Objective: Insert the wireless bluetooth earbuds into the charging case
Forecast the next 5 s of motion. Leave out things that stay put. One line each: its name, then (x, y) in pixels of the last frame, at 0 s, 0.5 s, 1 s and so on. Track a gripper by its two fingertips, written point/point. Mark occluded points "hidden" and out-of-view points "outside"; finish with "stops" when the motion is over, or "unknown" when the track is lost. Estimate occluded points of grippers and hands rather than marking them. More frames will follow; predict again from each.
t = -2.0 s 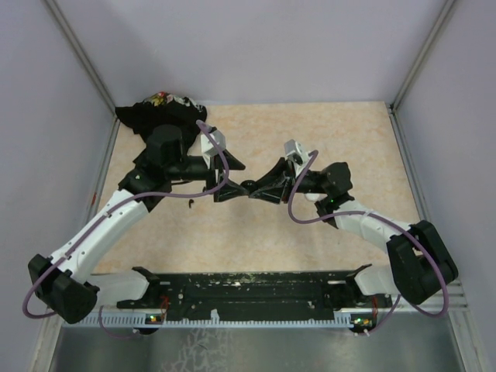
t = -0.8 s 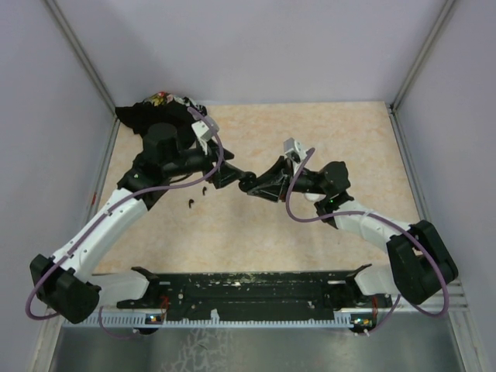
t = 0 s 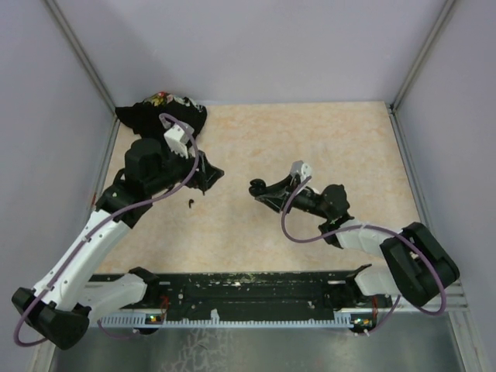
robot's left gripper: (203, 162)/(222, 171) (185, 189)/(205, 188) (190, 192)/(204, 191) (191, 192)/(203, 191) (189, 193)/(199, 192) (192, 190)/(202, 189) (200, 187)/(204, 187) (201, 188)/(206, 187) (199, 186)/(204, 186) (200, 186)/(203, 186) (207, 180)/(209, 180)

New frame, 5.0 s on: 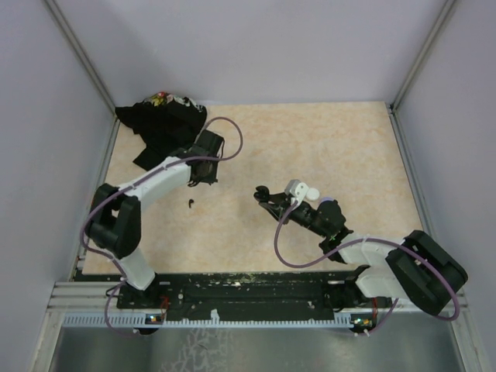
black charging case: (261, 194) (263, 191) (264, 189) hidden (267, 181) (267, 181) (268, 182) (269, 182) (270, 181) hidden hidden
robot's left gripper: (207, 179)/(209, 179) (226, 162)/(228, 163) (252, 168)/(254, 171) (268, 174)/(269, 177) (271, 179)/(273, 182) (270, 179)/(271, 182) (269, 181)/(271, 184) (270, 185)/(271, 187) (270, 184)/(271, 187) (273, 183)/(275, 185) (268, 185)/(269, 187)
robot's right gripper: (260, 201)/(263, 196) (261, 198)/(264, 194) (261, 196)/(264, 192) (261, 192)/(264, 188) stops

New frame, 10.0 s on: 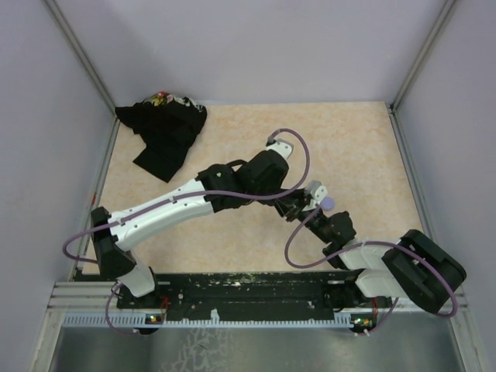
robot's left gripper: (266, 187)/(275, 191) (259, 182)/(270, 186) (266, 186)/(276, 190) (270, 190)/(278, 193) (270, 192)/(277, 195) (229, 185)/(238, 186) (185, 202)/(194, 201) (183, 205)/(191, 204) (187, 202)/(193, 201) stops

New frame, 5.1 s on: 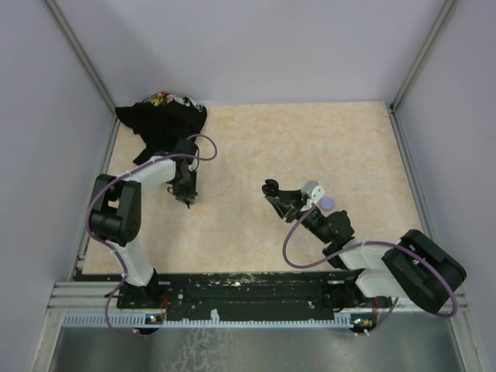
black earbud: (188, 205) (190, 206) (200, 203) (206, 197) hidden hidden hidden hidden hidden hidden hidden
robot's left gripper: (188, 203)/(192, 203) (191, 204)/(194, 204) (200, 201)/(203, 201) (212, 188)/(215, 188) (232, 173)/(235, 174) (252, 167)/(255, 169) (263, 175)/(266, 177) (266, 176)/(268, 179) (268, 179)/(270, 181) (268, 180)/(270, 182) (266, 185)/(269, 189)

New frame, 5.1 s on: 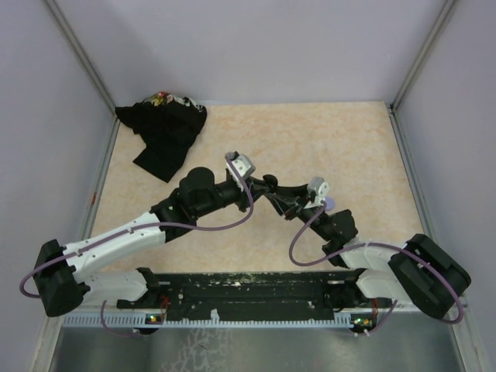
robot's left gripper: (267, 185)/(270, 189) (266, 184)/(271, 192) (256, 183)/(268, 195) (252, 175)/(270, 187) (249, 177)/(267, 187) (241, 175)/(260, 184) (241, 168)/(256, 179) (252, 174)/(261, 186) (260, 181)/(263, 192) (259, 182)/(261, 194) (211, 166)/(231, 174)
robot's right gripper: (265, 189)/(268, 185) (265, 190)/(268, 185) (265, 188)/(269, 184) (266, 188)/(269, 184) (266, 188)/(269, 184) (266, 188)/(269, 184) (264, 190)/(267, 186) (257, 191)/(260, 186) (256, 193)/(258, 188) (252, 195)/(254, 190) (268, 194)/(271, 192)

